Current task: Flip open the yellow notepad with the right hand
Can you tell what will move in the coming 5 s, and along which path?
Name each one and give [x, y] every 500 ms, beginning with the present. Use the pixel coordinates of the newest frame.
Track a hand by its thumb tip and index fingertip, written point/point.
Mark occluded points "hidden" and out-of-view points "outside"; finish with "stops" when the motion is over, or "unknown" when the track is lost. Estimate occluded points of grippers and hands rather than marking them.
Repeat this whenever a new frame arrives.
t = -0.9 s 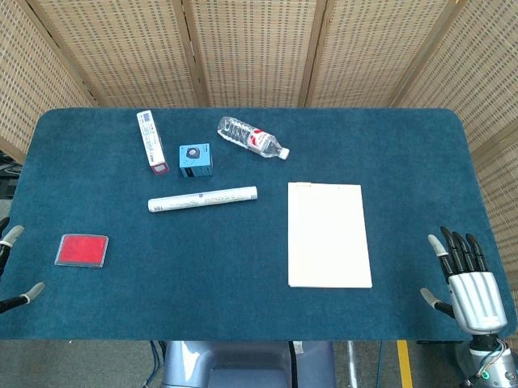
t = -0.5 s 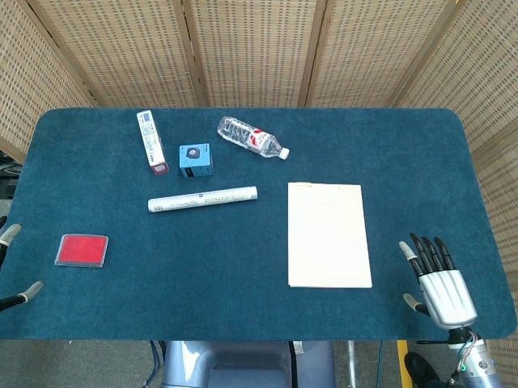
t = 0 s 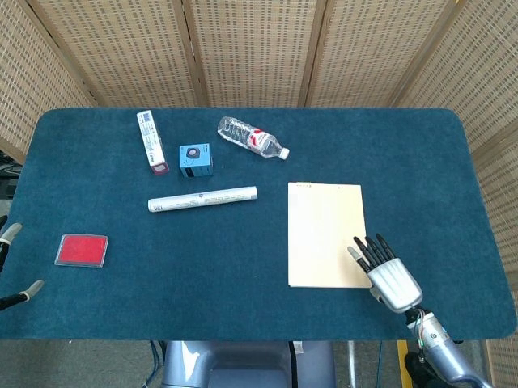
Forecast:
yellow notepad: [328, 234] [328, 234] [328, 234] [327, 234] [325, 230] [321, 223] [317, 217] [315, 218] [319, 228] [332, 256] [335, 266]
right robot hand: [371, 290]/[348, 247] [360, 288]/[336, 253] [356, 291]/[333, 258] [353, 288]/[331, 255] [352, 284]/[329, 251] [347, 274]/[328, 241] [338, 261]/[317, 223] [332, 255]/[318, 232] [338, 262]/[327, 244] [357, 287]/[345, 269] [360, 275]/[352, 259]

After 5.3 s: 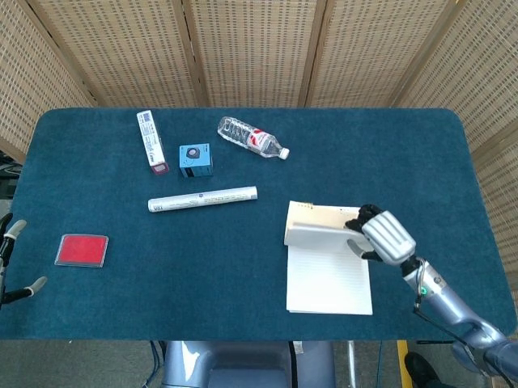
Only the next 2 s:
yellow notepad: [328, 257] [329, 217] [333, 208] stops
left robot hand: [46, 277]/[25, 221] [42, 267]/[19, 211] [47, 260]/[24, 206] [49, 264]/[28, 209] [51, 268]/[32, 211]
right robot hand: [347, 240]/[346, 226] [357, 166]/[358, 145] [377, 146]/[390, 95] [391, 190]/[400, 138] [405, 234]/[410, 181]

